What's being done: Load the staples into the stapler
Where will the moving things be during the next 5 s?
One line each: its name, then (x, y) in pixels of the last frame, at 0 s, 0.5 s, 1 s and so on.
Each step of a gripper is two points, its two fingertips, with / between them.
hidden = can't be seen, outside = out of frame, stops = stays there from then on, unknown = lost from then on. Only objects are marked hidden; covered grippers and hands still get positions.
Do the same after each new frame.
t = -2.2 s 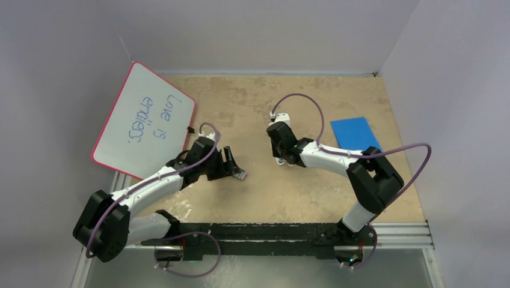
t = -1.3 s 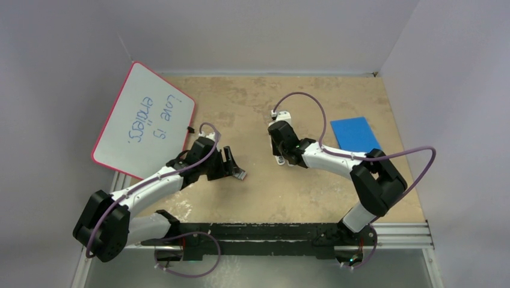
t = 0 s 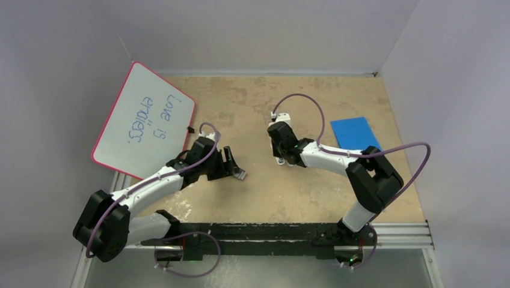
robot's left gripper: (226, 174)/(240, 171) (226, 174)/(240, 171) (226, 174)/(240, 171) (226, 174)/(240, 171) (227, 174)/(240, 170) (227, 174)/(240, 170) (227, 174)/(240, 170) (227, 174)/(240, 170) (227, 174)/(240, 170) (227, 172)/(240, 169) (218, 169)/(227, 166)
robot's right gripper: (277, 147)/(279, 147) (277, 147)/(278, 147) (276, 149)/(279, 148) (274, 146)/(278, 146) (273, 149)/(277, 148) (272, 149)/(276, 148) (272, 149)/(276, 148) (272, 150)/(276, 149) (272, 151)/(277, 150) (274, 140)/(281, 140) (236, 149)/(241, 148)

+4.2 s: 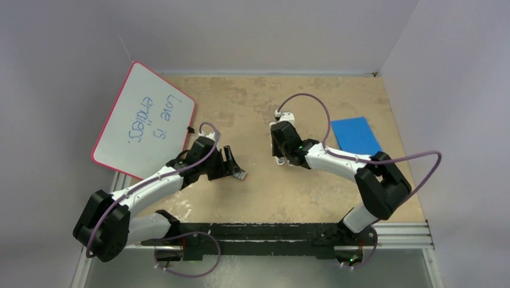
robot's left gripper: (227, 173)/(240, 170) (225, 170)/(237, 167) (204, 164)/(215, 160) (198, 164)/(210, 160) stops
robot's right gripper: (274, 147)/(279, 147) (265, 142)/(272, 141) (231, 163)/(235, 162) (230, 167)/(236, 165) (227, 170)/(232, 170) (225, 183)/(232, 182) (232, 179)/(240, 179) (238, 171)/(246, 171) (230, 160)/(236, 160) stops

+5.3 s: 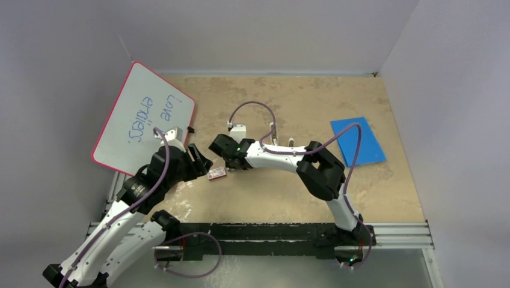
robot's right gripper: (233, 161)/(238, 161) (233, 162)/(236, 162) (233, 161)/(235, 161) (244, 160)/(246, 160) (269, 183)/(272, 183) (268, 187)/(275, 187) stops

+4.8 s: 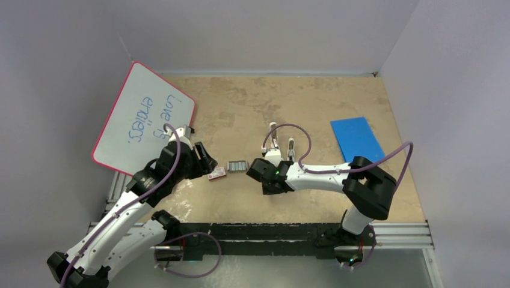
robot's left gripper: (203, 166)/(216, 162) (203, 166)/(216, 162) (203, 166)/(216, 162) (203, 166)/(216, 162) (204, 166)/(217, 163) (216, 168)/(228, 166) (226, 168)/(238, 166) stops
robot's right gripper: (268, 189)/(272, 189) (268, 189)/(273, 188) (267, 188)/(271, 187) (268, 188)/(271, 188) (276, 173)/(279, 173) (288, 144)/(290, 145) (291, 146)/(293, 146) (291, 150)/(294, 151) stops

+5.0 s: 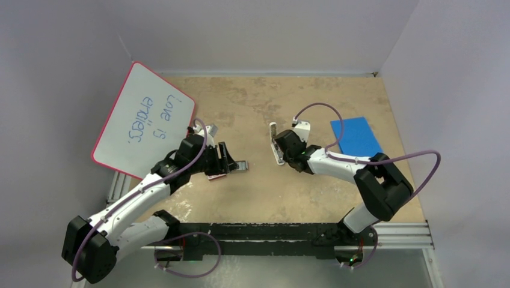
robot's right gripper: (290, 153)/(292, 153) (290, 151)/(292, 151) (291, 150)/(293, 151) (291, 151)/(293, 152) (290, 152)/(292, 152) (290, 153)/(293, 154) (291, 154)/(293, 155) (290, 155)/(294, 156) (288, 146)/(292, 147) (277, 127)/(291, 129) (266, 124)/(282, 123)

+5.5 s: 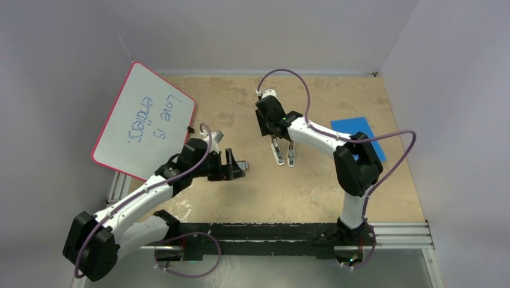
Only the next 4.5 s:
white stapler: (275, 144) (274, 144) (272, 148) (272, 150) (272, 150) (271, 151) (271, 155) (271, 158) stops
robot's left gripper: (230, 175)/(244, 174) (235, 176)/(248, 175) (252, 169)/(257, 167) (265, 167)/(268, 166) (268, 168)/(269, 167) (269, 168)/(270, 168) (269, 169)/(269, 168) (269, 169)/(270, 168) (267, 167)/(271, 165) (262, 164)/(266, 163)
robot's right gripper: (266, 128)/(277, 125) (268, 128)/(274, 127) (271, 129)/(277, 129) (271, 131)/(277, 131) (271, 132)/(277, 132) (269, 134)/(275, 134) (268, 142)/(274, 142) (268, 160)/(275, 160) stops

